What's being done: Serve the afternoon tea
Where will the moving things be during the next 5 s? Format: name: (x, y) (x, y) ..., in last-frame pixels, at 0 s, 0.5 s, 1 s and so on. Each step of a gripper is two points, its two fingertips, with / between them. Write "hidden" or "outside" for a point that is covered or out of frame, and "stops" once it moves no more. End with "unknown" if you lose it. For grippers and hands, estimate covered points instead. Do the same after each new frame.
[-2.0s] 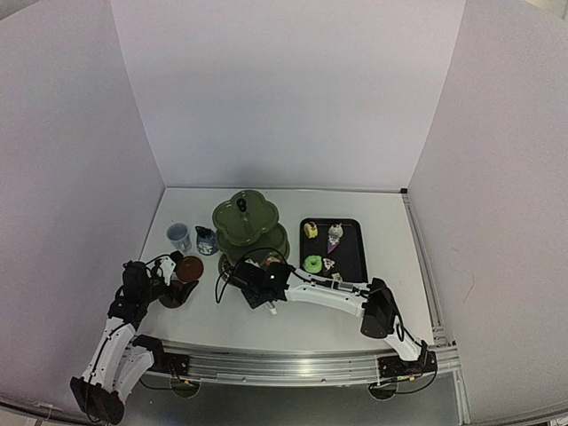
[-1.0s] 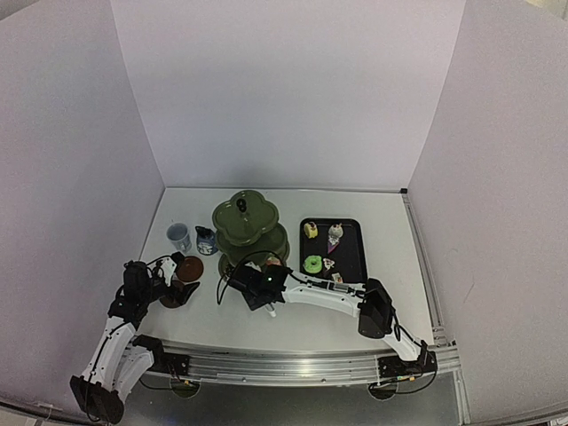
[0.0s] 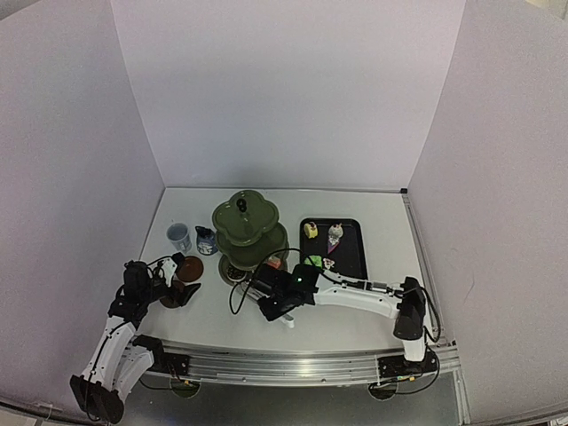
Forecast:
serving tongs: (264, 301) (309, 294) (325, 280) (322, 280) (321, 277) (323, 271) (325, 272) (325, 267) (324, 269) (300, 296) (250, 302)
green donut: (312, 264) (312, 264) (312, 264) (312, 264) (312, 264) (312, 262) (313, 260) (314, 252) (311, 250) (274, 272) (225, 282)
left gripper: (201, 284)/(182, 260) (202, 285)/(183, 261) (202, 287)/(184, 262) (202, 287)/(185, 262) (202, 288)/(185, 262) (202, 288)/(185, 262) (202, 288)/(185, 262) (202, 288)/(185, 262) (202, 287)/(184, 262) (197, 286)/(180, 262) (188, 284)/(172, 261)
right gripper: (253, 296)/(261, 288) (299, 290)/(308, 282) (316, 275)/(327, 270) (314, 276)/(326, 271) (313, 274)/(325, 270) (315, 268)/(326, 264) (317, 268)/(325, 263) (318, 262)/(326, 258) (315, 264)/(323, 258) (287, 289)/(294, 283) (237, 296)/(244, 290)

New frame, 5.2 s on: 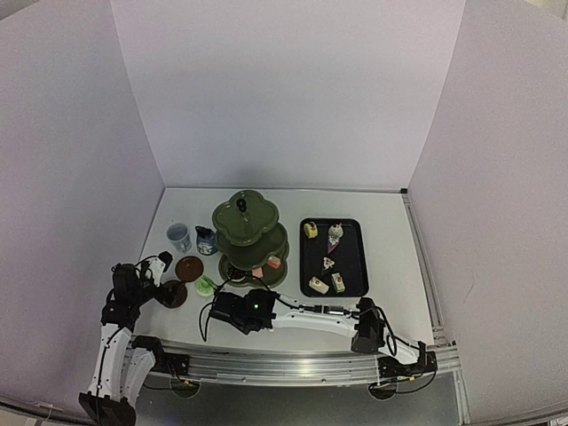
serving tongs: (231, 304) (229, 287) (231, 283) (234, 282) (240, 279) (240, 281) (240, 282) (239, 286) (237, 290) (238, 306) (284, 314)
green donut: (205, 286) (207, 265) (214, 257) (217, 256) hidden hidden hidden hidden hidden hidden hidden
right gripper: (217, 299)/(224, 293) (216, 281)/(224, 275) (220, 276)/(228, 270) (225, 275)/(233, 270) (231, 273)/(239, 268) (231, 275)/(241, 270) (230, 275)/(241, 269) (228, 279)/(239, 273) (226, 284)/(237, 278) (223, 301)/(232, 292) (269, 309)/(277, 300)

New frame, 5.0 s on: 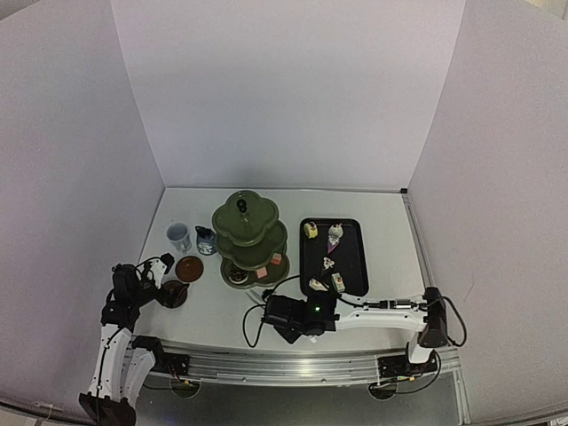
serving tongs: (280, 314) (332, 306) (351, 300) (350, 301) (347, 298) (339, 268) (306, 248) (297, 243) (291, 244) (289, 245) (300, 249)
rectangular cream cake: (338, 282) (338, 282) hidden hidden hidden (321, 245) (287, 228) (278, 225) (273, 227) (270, 228) (269, 228)
left gripper: (189, 285)/(170, 263) (191, 287)/(173, 264) (192, 288)/(173, 265) (193, 289)/(174, 265) (193, 289)/(174, 265) (193, 286)/(173, 263) (193, 266)/(174, 253) stops
right gripper: (265, 310)/(272, 301) (321, 299)/(331, 293) (341, 293)/(353, 289) (341, 294)/(352, 289) (339, 291)/(348, 287) (330, 261)/(338, 255) (297, 243)/(304, 236) (287, 238)/(294, 231) (282, 239)/(289, 233) (279, 241)/(287, 233) (289, 245)/(298, 236)

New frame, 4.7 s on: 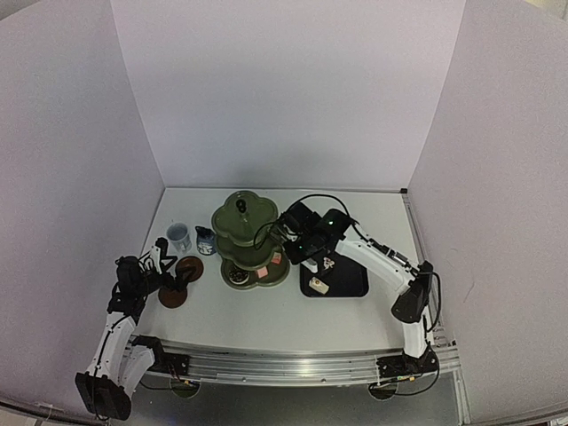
serving tongs: (290, 246) (307, 251) (329, 275) (340, 289) (342, 288) (342, 289) (340, 299) stops
right gripper: (280, 242)/(288, 233) (295, 246)/(305, 238) (318, 272)/(326, 262) (328, 288)/(336, 277) (330, 288)/(337, 276) (328, 288)/(335, 276) (324, 290)/(334, 276) (320, 282)/(336, 269) (323, 291)/(339, 280) (325, 296)/(340, 285) (325, 295)/(339, 284)

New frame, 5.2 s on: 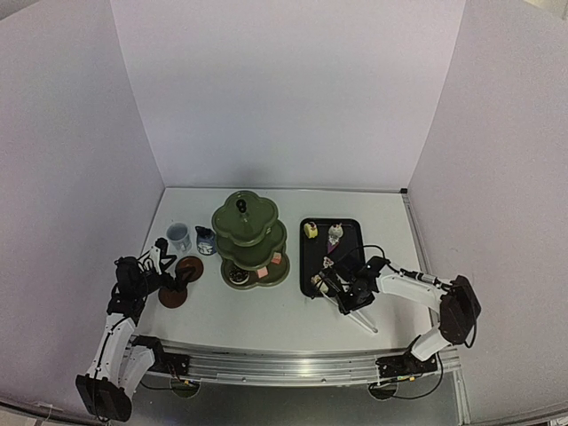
serving tongs: (341, 302) (340, 303) (338, 303) (337, 294) (336, 281) (335, 268) (308, 279) (284, 280) (275, 276) (270, 277) (268, 276)
rectangular cream cake: (319, 284) (319, 283) (321, 281) (321, 268) (319, 253) (317, 238) (283, 251) (256, 254) (248, 252) stops
left gripper: (194, 268)/(177, 256) (194, 268)/(177, 256) (194, 268)/(177, 256) (194, 268)/(177, 256) (194, 268)/(177, 256) (194, 268)/(177, 256) (195, 270)/(178, 256) (197, 280)/(182, 259) (200, 294)/(190, 265) (211, 306)/(209, 276) (242, 301)/(247, 283)
right gripper: (325, 295)/(338, 283) (326, 295)/(338, 286) (328, 294)/(338, 288) (328, 284)/(337, 280) (328, 273)/(338, 269) (328, 262)/(338, 257) (300, 274)/(309, 268) (276, 276)/(284, 268) (265, 271)/(273, 264) (259, 270)/(267, 263) (257, 268)/(266, 261)

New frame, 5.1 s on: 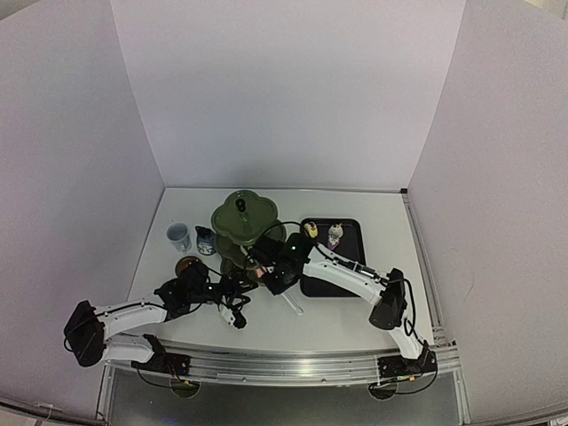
left gripper: (250, 299)/(257, 285) (257, 285)/(258, 271) (258, 277)/(254, 263) (260, 274)/(253, 261) (260, 274)/(253, 261) (261, 275)/(255, 262) (261, 275)/(255, 263) (262, 274)/(258, 264) (262, 275)/(260, 268) (260, 277)/(260, 271) (258, 278)/(257, 272)
right gripper: (257, 268)/(265, 261) (256, 268)/(264, 260) (255, 266)/(264, 259) (255, 266)/(264, 259) (255, 266)/(264, 259) (255, 266)/(265, 259) (256, 267)/(268, 259) (259, 268)/(273, 258) (261, 271)/(275, 260) (262, 274)/(277, 263) (264, 277)/(280, 265)

